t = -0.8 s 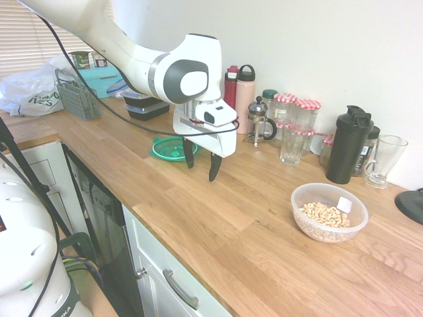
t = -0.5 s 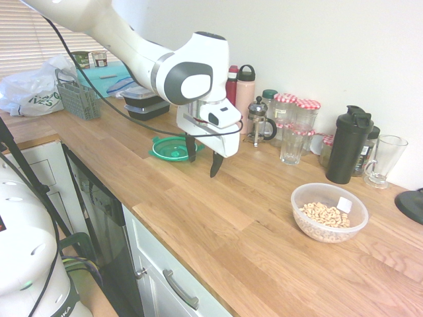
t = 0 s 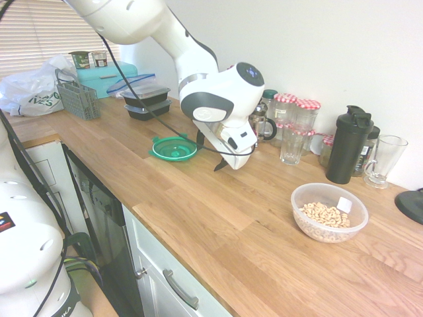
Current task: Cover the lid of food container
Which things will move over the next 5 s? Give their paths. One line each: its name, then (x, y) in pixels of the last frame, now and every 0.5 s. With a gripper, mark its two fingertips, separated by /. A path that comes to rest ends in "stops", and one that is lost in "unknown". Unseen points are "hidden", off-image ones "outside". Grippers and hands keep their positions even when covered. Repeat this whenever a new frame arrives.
green lid with white handle: (174, 149) (174, 149) (174, 148) (173, 148) (172, 148) (171, 147) (175, 141) (203, 134) (246, 127) (290, 136) (316, 149)
gripper: (214, 168)/(200, 149) (203, 163)/(191, 143) (194, 158)/(184, 137) (192, 158)/(182, 137) (188, 160)/(182, 146) (186, 157)/(184, 153) (190, 152)/(190, 151) (213, 106)/(213, 105) (259, 112)/(258, 112) (302, 107)/(301, 107) (320, 109)/(320, 109)

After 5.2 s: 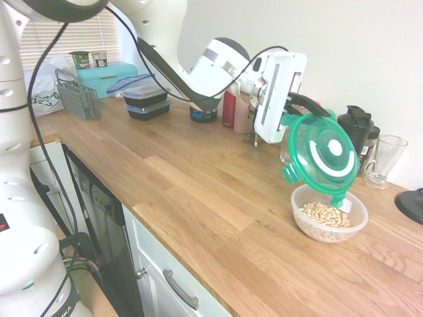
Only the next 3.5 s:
green lid with white handle: (323, 154) (340, 172) (346, 182) (341, 185) (335, 187) (322, 189) (311, 180) (308, 180)
clear plastic bowl of cereal: (329, 213) (329, 213) (329, 213) (326, 211) (324, 209) (317, 203) (309, 193) (307, 189)
gripper: (322, 116)/(321, 116) (339, 138)/(339, 138) (343, 148)/(343, 149) (341, 154)/(341, 154) (331, 156)/(331, 156) (312, 163)/(310, 166) (301, 157)/(290, 166) (295, 153)/(276, 161)

